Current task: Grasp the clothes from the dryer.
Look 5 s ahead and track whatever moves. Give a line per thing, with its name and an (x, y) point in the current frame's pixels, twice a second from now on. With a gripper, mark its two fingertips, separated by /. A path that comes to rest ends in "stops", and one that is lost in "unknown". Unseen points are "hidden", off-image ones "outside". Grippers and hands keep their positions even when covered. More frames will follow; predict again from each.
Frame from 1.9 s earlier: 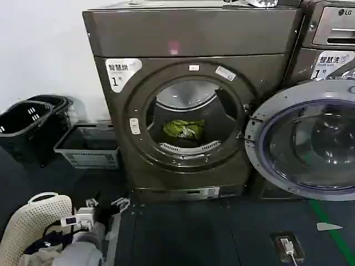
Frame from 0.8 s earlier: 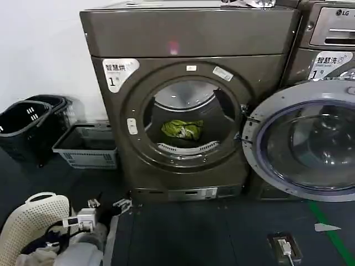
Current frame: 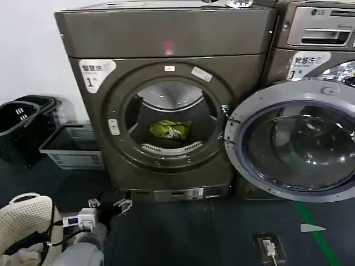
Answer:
green printed garment: (171, 130) (164, 131) (156, 131) (154, 132) (151, 134) (148, 135) (148, 141) (148, 147) (147, 155) (144, 163) (140, 170)

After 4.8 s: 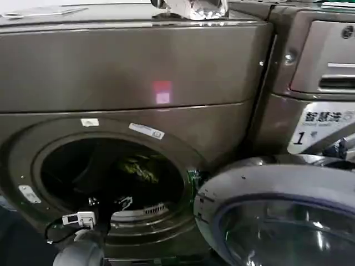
green printed garment: (141, 168) (139, 173) (136, 179) stops
robot's left gripper: (110, 187)/(132, 186) (110, 185)/(131, 184) (111, 173)/(131, 173) (115, 153)/(133, 153) (118, 146)/(134, 151) (134, 149)/(138, 165) (137, 161)/(135, 177) (139, 164)/(137, 180) (142, 177)/(142, 177) (144, 179)/(144, 179) (145, 175)/(145, 175)

